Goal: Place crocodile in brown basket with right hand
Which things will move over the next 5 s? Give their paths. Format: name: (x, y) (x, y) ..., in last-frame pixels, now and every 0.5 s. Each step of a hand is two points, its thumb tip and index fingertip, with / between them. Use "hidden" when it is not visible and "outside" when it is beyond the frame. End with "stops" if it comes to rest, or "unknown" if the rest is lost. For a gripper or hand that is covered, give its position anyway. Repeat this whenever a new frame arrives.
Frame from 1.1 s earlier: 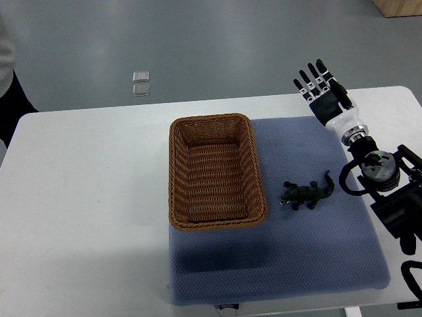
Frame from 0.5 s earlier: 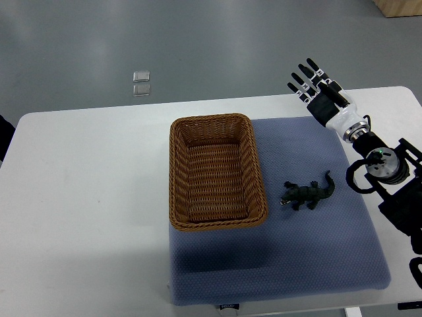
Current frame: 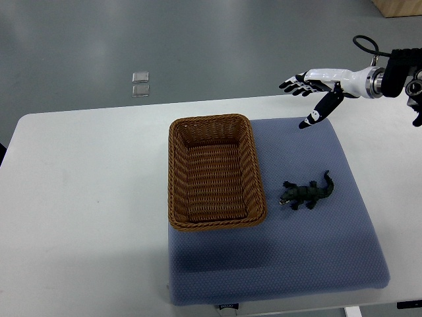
dark green toy crocodile: (308, 193) (308, 193) (308, 193) (308, 193) (308, 193) (308, 193) (308, 193) (309, 189) (322, 153) (321, 104) (250, 108)
right robot hand: (301, 126)/(280, 87) (322, 147)/(290, 108) (317, 187)/(282, 150) (307, 199)/(276, 160) (305, 203)/(277, 165) (296, 208)/(276, 173) (298, 200)/(285, 190) (300, 196)/(286, 187) (315, 159)/(299, 150) (315, 108)/(297, 100) (242, 113)/(227, 104)

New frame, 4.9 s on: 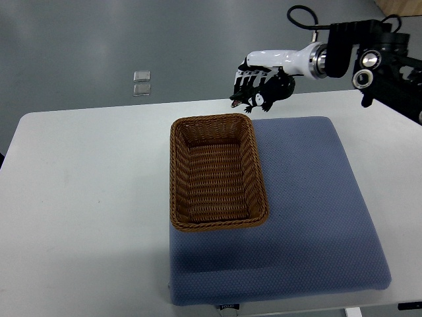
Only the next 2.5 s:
dark green toy crocodile: (259, 97) (214, 150) (206, 168) (209, 162) stops
right robot hand: (251, 102)/(235, 93) (204, 157)/(191, 147) (196, 175)/(184, 166) (203, 164)/(183, 129) (242, 95)/(239, 63) (270, 46)/(282, 18)

